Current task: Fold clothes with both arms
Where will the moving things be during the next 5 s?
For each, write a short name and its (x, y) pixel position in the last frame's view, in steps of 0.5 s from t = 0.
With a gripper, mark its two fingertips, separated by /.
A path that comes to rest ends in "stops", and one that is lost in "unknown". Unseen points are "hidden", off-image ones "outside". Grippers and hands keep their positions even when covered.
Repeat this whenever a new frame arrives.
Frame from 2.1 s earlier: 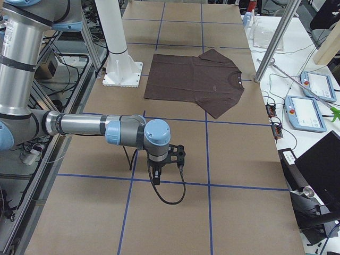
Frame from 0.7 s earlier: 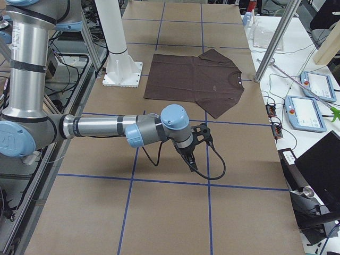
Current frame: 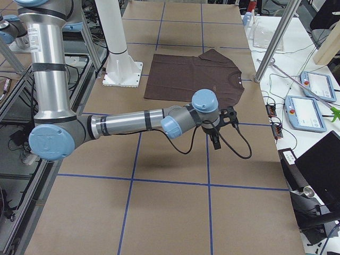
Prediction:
robot's right gripper: (212, 129)/(217, 146) (228, 109)/(230, 123) (224, 101)/(224, 112) (221, 106)/(222, 114) (218, 109)/(218, 117) (217, 111)/(217, 119) (217, 113)/(217, 119) (219, 109)/(219, 109) (220, 90)/(220, 91) (219, 85)/(219, 86) (220, 80)/(220, 84)

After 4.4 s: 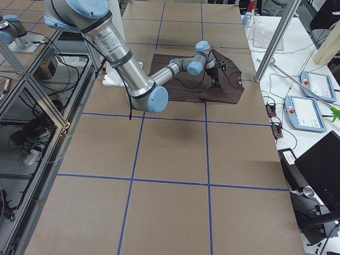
robot's left gripper: outside outside outside (218, 8)/(213, 12) (220, 28)/(219, 31) (215, 42)/(215, 46) (215, 47)/(215, 50) (214, 48)/(214, 52) (213, 49)/(213, 53) (213, 51)/(213, 52) (215, 52)/(215, 52)
robot's right gripper: (219, 86)/(219, 86) (219, 82)/(219, 85) (225, 76)/(226, 85) (228, 92)/(233, 104) (224, 116)/(230, 131) (222, 119)/(229, 135) stops

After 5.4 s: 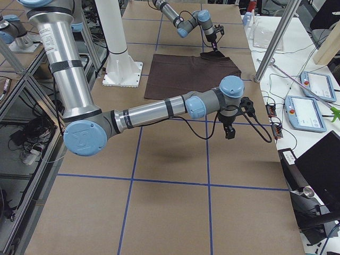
robot's left gripper: (217, 54)/(217, 55) (217, 58)/(217, 58) (215, 54)/(215, 59) (205, 47)/(204, 52) (187, 46)/(185, 50) (169, 48)/(167, 52) (158, 51)/(158, 56) (157, 53)/(157, 57) (156, 54)/(156, 58) stops
robot's right gripper: (221, 121)/(227, 137) (221, 121)/(227, 137) (220, 115)/(226, 131) (204, 89)/(206, 103) (176, 81)/(173, 93) (157, 82)/(153, 93) (153, 82)/(150, 93) stops

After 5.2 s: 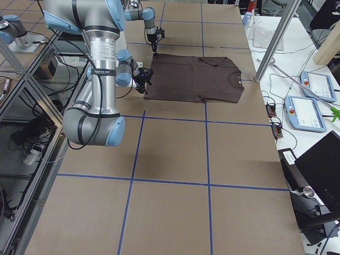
dark brown T-shirt: (194, 79) (194, 79) (194, 79) (194, 79) (194, 79) (192, 78) (190, 77) (188, 75) (189, 74) (190, 73) (193, 73)
robot's left gripper: (156, 56)/(156, 56) (156, 56)/(156, 56) (155, 56)/(155, 56) (155, 56)/(155, 56) (155, 56)/(155, 56) (155, 56)/(155, 56) (155, 56)/(155, 56) (148, 41)/(148, 41) (148, 29)/(148, 29) (169, 26)/(169, 26) (184, 28)/(184, 28)
robot's right gripper: (151, 87)/(147, 95) (149, 92)/(146, 99) (148, 94)/(146, 98) (148, 95)/(145, 99) (147, 96)/(144, 101) (146, 97)/(145, 99) (147, 94)/(147, 94) (143, 78)/(143, 78) (146, 68)/(146, 68) (170, 64)/(170, 64) (192, 68)/(192, 68)

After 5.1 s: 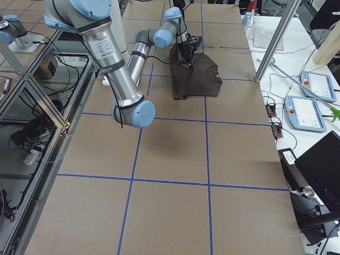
dark brown T-shirt: (193, 73) (195, 74) (197, 75) (198, 75) (198, 75) (198, 75) (198, 75) (198, 74) (200, 72) (209, 68) (214, 65)
robot's left gripper: (187, 29)/(187, 29) (200, 38)/(200, 38) (207, 48)/(207, 48) (207, 47)/(207, 49) (192, 43)/(191, 49) (178, 52)/(178, 55) (175, 55)/(176, 56) (176, 55)/(176, 55) (194, 46)/(194, 46) (222, 45)/(222, 45) (232, 44)/(232, 45)
robot's right gripper: (195, 69)/(195, 69) (208, 77)/(208, 77) (217, 87)/(217, 87) (218, 87)/(217, 90) (214, 80)/(212, 89) (213, 78)/(211, 88) (213, 78)/(211, 88) (213, 79)/(211, 89) (213, 79)/(211, 89) (213, 77)/(211, 87) (211, 74)/(208, 84)

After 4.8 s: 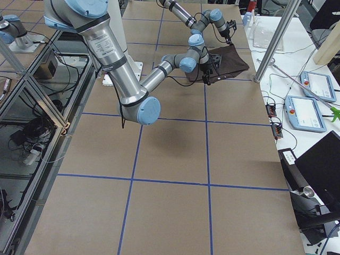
dark brown T-shirt: (215, 65) (214, 65) (214, 65) (214, 65) (214, 65) (214, 65) (213, 65) (211, 68) (201, 76) (195, 80) (195, 80)
robot's left gripper: (231, 46)/(231, 46) (232, 38)/(232, 43) (231, 34)/(230, 41) stops
robot's right gripper: (212, 75)/(210, 85) (211, 69)/(209, 79) (213, 66)/(210, 73) (213, 72)/(211, 78) (209, 77)/(208, 82) (207, 79)/(206, 83) (206, 80)/(206, 80) (199, 84)/(199, 84) (179, 89)/(179, 90) (175, 90)/(174, 93) (167, 82)/(167, 90)

